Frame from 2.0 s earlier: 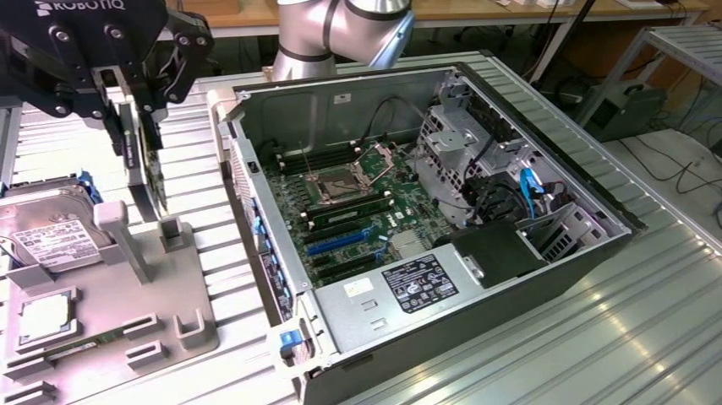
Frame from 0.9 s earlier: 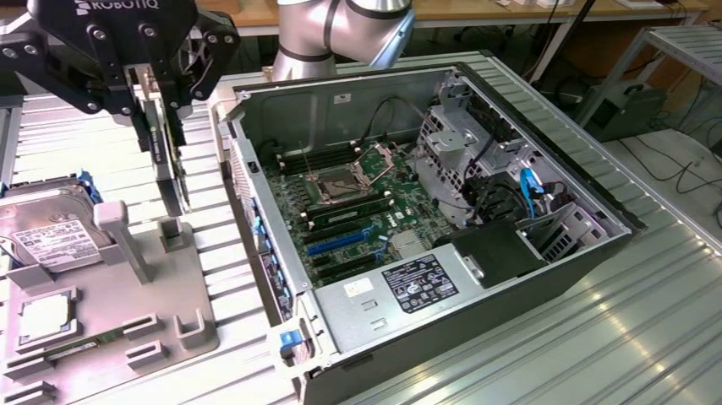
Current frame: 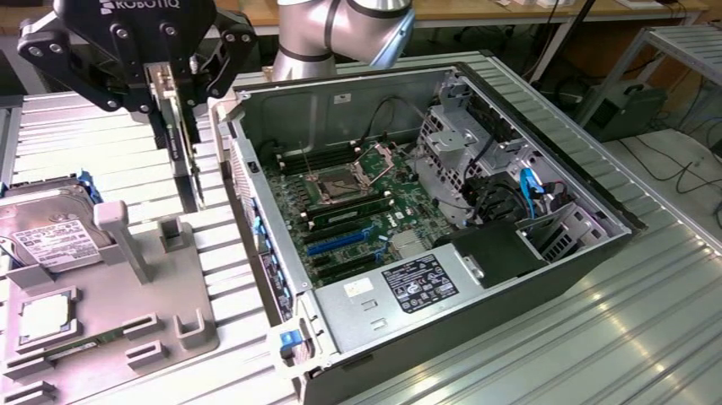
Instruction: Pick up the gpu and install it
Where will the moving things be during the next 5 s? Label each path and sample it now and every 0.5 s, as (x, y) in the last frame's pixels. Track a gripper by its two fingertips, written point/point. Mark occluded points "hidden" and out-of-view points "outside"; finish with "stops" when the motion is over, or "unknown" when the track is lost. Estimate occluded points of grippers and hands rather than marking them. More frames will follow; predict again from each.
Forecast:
graphics card: (180, 149) (190, 147) (200, 145) (208, 144) (217, 142) (226, 140) (232, 139) (241, 138) (249, 137) (255, 136) (260, 135)
gripper: (192, 138)/(169, 141) (200, 136)/(178, 140) (209, 135)/(187, 138) (218, 133)/(197, 137) (227, 132)/(206, 135) (233, 131)/(212, 135) (239, 130)/(218, 133) (248, 129)/(227, 132) (255, 127)/(235, 131) (260, 127)/(240, 130) (265, 126)/(245, 129)

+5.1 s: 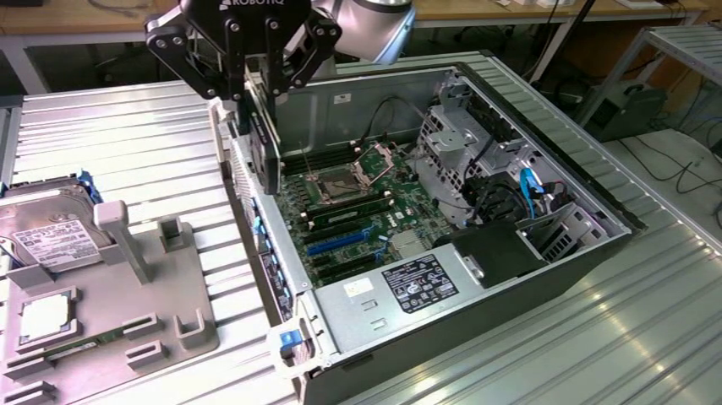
graphics card: (261, 135) (267, 134) (274, 133) (280, 132) (287, 131) (295, 130) (302, 129) (309, 127) (316, 126) (323, 125) (332, 124)
gripper: (266, 126)/(247, 129) (271, 125)/(252, 128) (277, 124)/(258, 127) (283, 123)/(264, 126) (290, 122)/(271, 125) (297, 121)/(278, 124) (304, 120)/(285, 123) (310, 119)/(292, 121) (317, 117)/(299, 120) (325, 116)/(308, 119) (334, 115)/(317, 118)

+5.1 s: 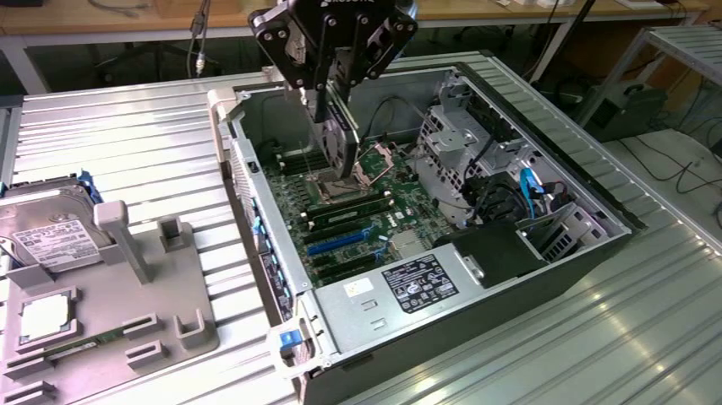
graphics card: (334, 124) (343, 122) (350, 120) (356, 120) (363, 119) (370, 118) (376, 117) (382, 116) (388, 114) (396, 113) (399, 113)
gripper: (335, 115)/(318, 117) (344, 113)/(327, 116) (351, 112)/(334, 115) (357, 111)/(341, 114) (364, 110)/(348, 112) (370, 109)/(355, 111) (377, 108)/(361, 110) (384, 107)/(368, 109) (390, 106)/(375, 108) (397, 105)/(382, 107) (402, 104)/(388, 106)

